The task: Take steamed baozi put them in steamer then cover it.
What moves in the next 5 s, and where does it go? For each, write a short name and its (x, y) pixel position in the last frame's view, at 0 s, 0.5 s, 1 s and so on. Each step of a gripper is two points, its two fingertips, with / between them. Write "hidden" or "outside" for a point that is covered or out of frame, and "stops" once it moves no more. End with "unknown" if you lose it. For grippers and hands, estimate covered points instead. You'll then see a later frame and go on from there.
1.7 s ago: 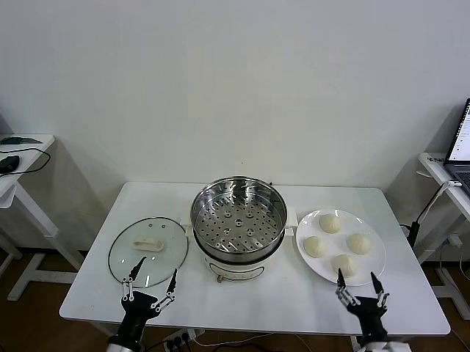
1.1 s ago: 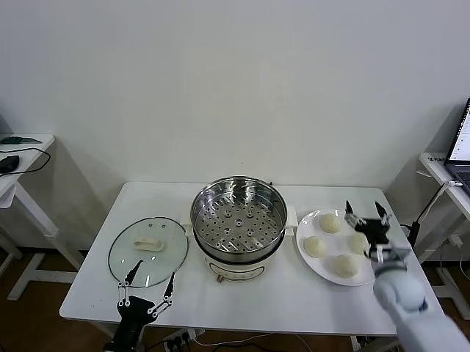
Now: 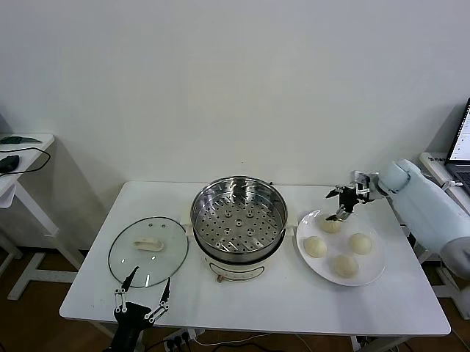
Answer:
white baozi: (330, 224) (330, 224) (329, 223) (325, 216) (311, 179) (286, 187) (260, 195) (240, 202) stops
robot's right gripper: (332, 202)/(333, 224) (333, 211)/(338, 232) (333, 214)/(338, 233) (331, 208)/(337, 224) (297, 168)/(313, 181) (251, 178)/(272, 185) (238, 196)/(259, 199) (234, 202)/(255, 205) (240, 186)/(265, 196) (306, 188)/(320, 211) (326, 224)/(335, 247)

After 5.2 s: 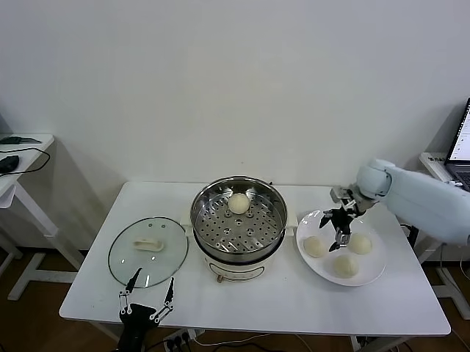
white baozi: (315, 246) (314, 246) (315, 240) (296, 209) (258, 192) (225, 209) (215, 219) stops
robot's right gripper: (324, 231)/(332, 254) (316, 235)/(323, 258) (316, 235)/(322, 252) (303, 191)/(312, 208) (248, 186)/(259, 202) (223, 205)/(233, 221) (215, 213)/(225, 229) (212, 209)/(224, 231) (260, 183)/(274, 206) (334, 213)/(350, 236) (343, 246)/(359, 270)

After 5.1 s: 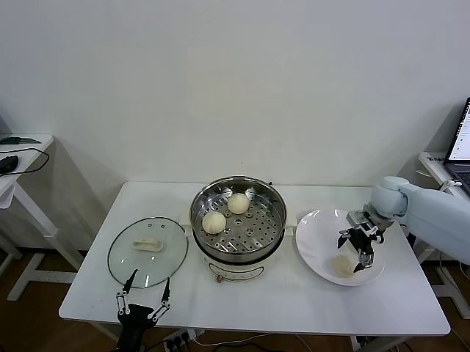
white baozi: (344, 265) (343, 264) (336, 241) (301, 212) (259, 212) (244, 234) (241, 241) stops
robot's left gripper: (136, 271)/(169, 280) (132, 271)/(166, 279) (129, 269)/(163, 276) (132, 268)/(166, 276) (132, 266)/(166, 275) (130, 266)/(165, 274) (123, 262)/(158, 270) (124, 262)/(159, 269) (126, 264)/(161, 272) (125, 269)/(160, 277) (125, 271)/(159, 279)
robot's right gripper: (343, 250)/(358, 274) (342, 256)/(355, 278) (338, 243)/(350, 261) (292, 193)/(312, 207) (247, 214)/(271, 217) (236, 240)/(260, 236) (230, 245)/(258, 239) (243, 204)/(272, 211) (326, 188)/(342, 211) (355, 217)/(365, 240) (360, 232)/(367, 254)

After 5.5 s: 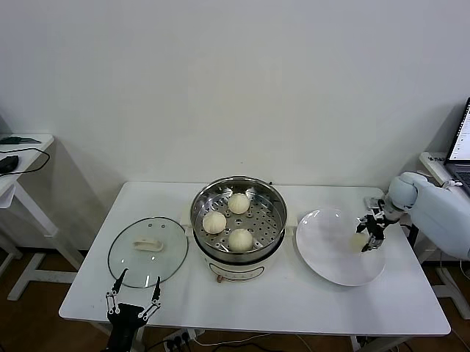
white baozi: (360, 243) (330, 204) (285, 193) (265, 206) (262, 215) (261, 219) stops
robot's left gripper: (125, 271)/(159, 278) (129, 267)/(163, 275) (127, 263)/(162, 270) (123, 262)/(158, 269) (122, 262)/(158, 269) (121, 261)/(156, 268) (119, 257)/(154, 264) (115, 238)/(147, 247) (119, 226)/(141, 239) (132, 235)/(142, 251) (140, 235)/(145, 251)
robot's right gripper: (362, 233)/(367, 251) (334, 195)/(342, 213) (282, 183)/(292, 200) (263, 199)/(275, 215) (262, 209)/(273, 224) (258, 210)/(273, 229) (256, 196)/(271, 218) (257, 123)/(249, 152) (340, 127)/(312, 140) (372, 183)/(342, 186) (377, 203)/(348, 203)

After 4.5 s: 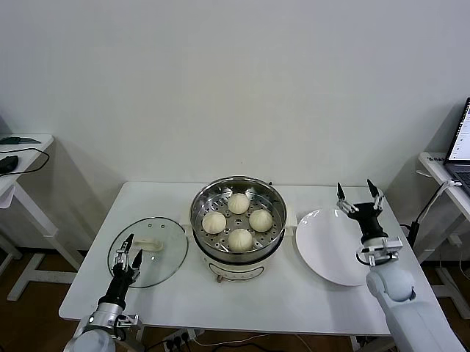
glass lid with white handle: (148, 252) (148, 252) (148, 252) (148, 252) (148, 252) (148, 252) (137, 236) (117, 207) (165, 206) (213, 206) (237, 209)
robot's left gripper: (132, 235)/(142, 251) (140, 235)/(145, 251) (141, 231)/(145, 247) (144, 225)/(149, 241) (147, 225)/(151, 239) (148, 232)/(149, 237) (142, 227)/(143, 230) (110, 186)/(113, 188) (163, 169)/(166, 172) (213, 177)/(214, 180) (237, 181)/(237, 184)
robot's right gripper: (372, 183)/(342, 186) (377, 203)/(348, 203) (378, 212)/(349, 211) (377, 215)/(348, 215) (374, 216)/(346, 216) (373, 215)/(344, 215) (372, 215)/(343, 216) (372, 213)/(343, 213) (376, 214)/(346, 214) (374, 217)/(345, 217) (375, 218)/(346, 218)

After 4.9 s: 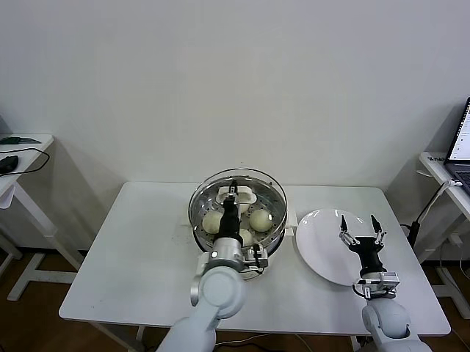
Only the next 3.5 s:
robot's left gripper: (234, 180)/(234, 183) (243, 183)/(243, 186) (241, 185)/(241, 188) (240, 188)/(239, 191) (239, 185)/(238, 193) (234, 179)/(235, 200) (219, 186)/(225, 209) (159, 184)/(182, 204)

